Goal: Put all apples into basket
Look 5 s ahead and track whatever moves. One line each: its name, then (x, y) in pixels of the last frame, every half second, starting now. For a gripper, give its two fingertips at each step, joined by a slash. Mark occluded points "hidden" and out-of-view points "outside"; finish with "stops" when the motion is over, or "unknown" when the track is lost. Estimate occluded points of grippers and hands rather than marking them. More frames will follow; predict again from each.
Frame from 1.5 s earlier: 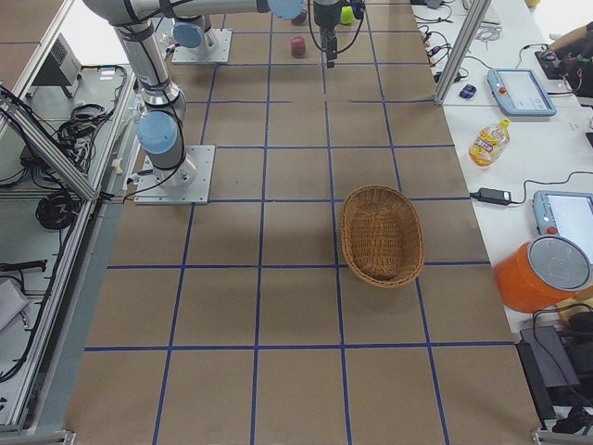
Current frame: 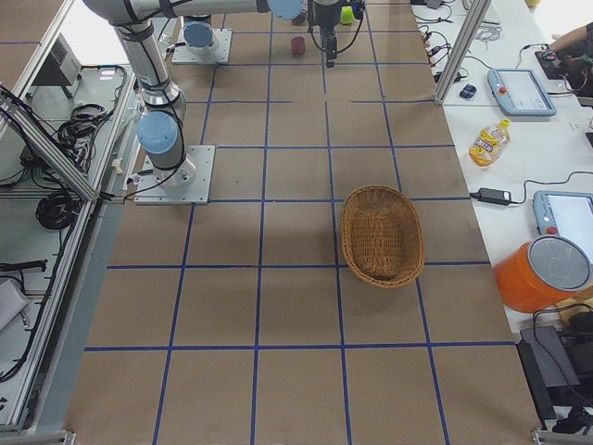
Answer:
red apple: (297, 46) (297, 46) (298, 48) (307, 66) (316, 85) (319, 92) (322, 98) (325, 103) (325, 103) (325, 103) (336, 109)
robot's left gripper: (308, 22)/(309, 33) (300, 35)/(301, 44) (298, 38)/(298, 48) (308, 44)/(308, 52) (316, 77)/(316, 86) (323, 94)/(323, 104) (336, 53)/(338, 62) (331, 10)/(330, 19) outside/(312, 6) outside/(302, 8) (299, 6)/(299, 14)
robot's right gripper: (326, 48)/(330, 67) (326, 48)/(330, 67) (326, 48)/(330, 67) (326, 48)/(330, 67) (326, 48)/(330, 67) (326, 48)/(330, 67) (327, 49)/(331, 67) (329, 59)/(334, 77) (327, 79)/(332, 96) (323, 96)/(327, 112) (322, 101)/(326, 116)

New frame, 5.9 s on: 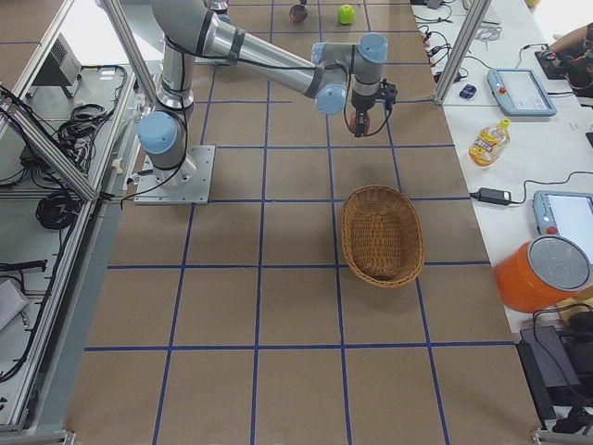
red apple: (359, 122) (371, 166) (382, 206) (388, 209) (391, 210) stops
dark purple apple: (298, 14) (298, 14) (298, 14) (298, 14) (300, 15) (302, 16) (310, 40) (318, 64) (324, 83) (325, 91) (325, 98)
robot's left gripper: (301, 3)/(301, 12) (300, 7)/(301, 15) (301, 6)/(302, 14) (300, 8)/(302, 16) (300, 14)/(302, 22) (300, 15)/(301, 22) (310, 25)/(308, 33) (319, 59)/(319, 67) (323, 86)/(321, 93) (325, 82)/(323, 91) (329, 47)/(331, 55)
robot's right gripper: (359, 122)/(358, 138) (374, 169)/(377, 188) (376, 200)/(380, 220) (369, 192)/(374, 218) (367, 162)/(376, 186) (358, 106)/(364, 128) (336, 61)/(339, 80) (326, 58)/(329, 77) (327, 61)/(330, 80) stops

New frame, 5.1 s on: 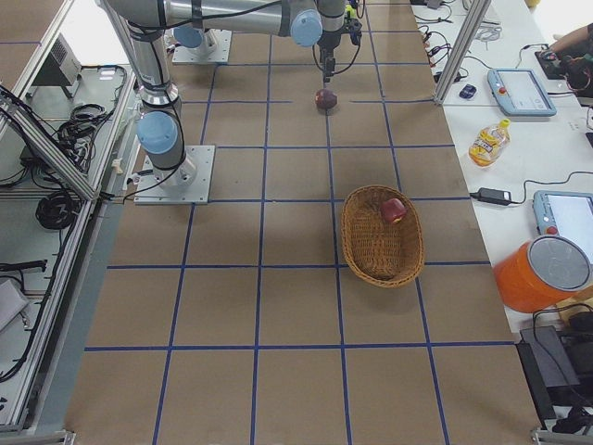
dark purple apple: (325, 99) (325, 99) (325, 99) (325, 99) (333, 109) (352, 134) (369, 160) (380, 192) (390, 224) (399, 251) (400, 250)
green apple: (346, 14) (346, 14) (346, 14) (346, 14) (346, 15) (349, 17) (349, 25) (341, 51) (333, 78) (327, 100) (327, 100)
robot's left gripper: (330, 34)/(333, 42) outside/(340, 3) outside/(349, 4) (351, 3)/(348, 12) (350, 12)/(347, 20) (350, 11)/(347, 18) (356, 24)/(354, 32) (349, 67)/(349, 77) (334, 91)/(333, 101) (339, 81)/(338, 92) (348, 39)/(348, 51)
robot's right gripper: (323, 63)/(326, 81) (321, 72)/(325, 89) (323, 86)/(327, 103) (321, 95)/(325, 111) (326, 92)/(329, 106) (353, 107)/(352, 122) (370, 160)/(369, 178) (391, 224)/(397, 245) (394, 238)/(401, 265) (396, 227)/(404, 254) (386, 154)/(394, 179)

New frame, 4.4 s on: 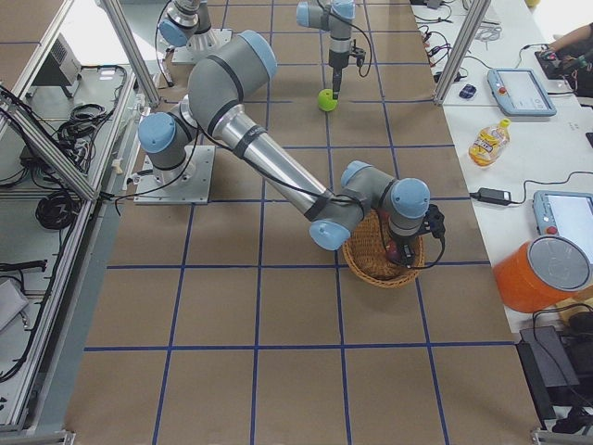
green apple: (327, 100) (327, 100) (327, 100) (327, 100) (327, 100) (331, 99) (339, 97) (356, 144) (375, 195) (378, 217) (376, 227)
robot's left gripper: (336, 86)/(335, 97) (347, 46)/(347, 57) (345, 18)/(345, 29) (336, 3)/(337, 14) outside/(328, 1) outside outside stops
robot's right gripper: (396, 232)/(403, 259) (389, 166)/(397, 192) (369, 100)/(373, 122) (347, 74)/(348, 93) (329, 83)/(330, 101) (327, 96)/(328, 112) (338, 94)/(339, 109) (366, 132)/(368, 149) (377, 197)/(382, 218) (379, 210)/(385, 234) (378, 180)/(385, 206)

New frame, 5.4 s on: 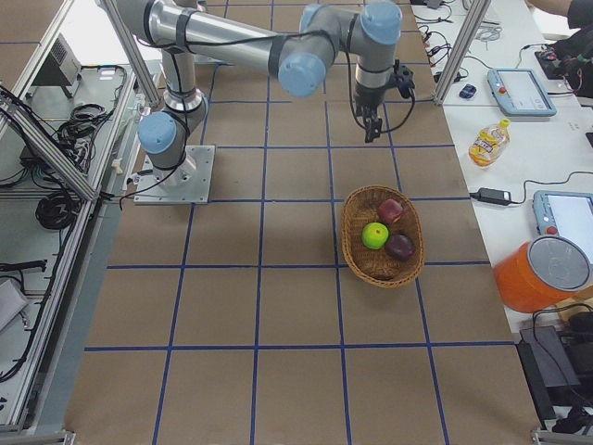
robot's right gripper: (359, 112)/(367, 136) (328, 50)/(332, 71) (325, 58)/(327, 78) stops

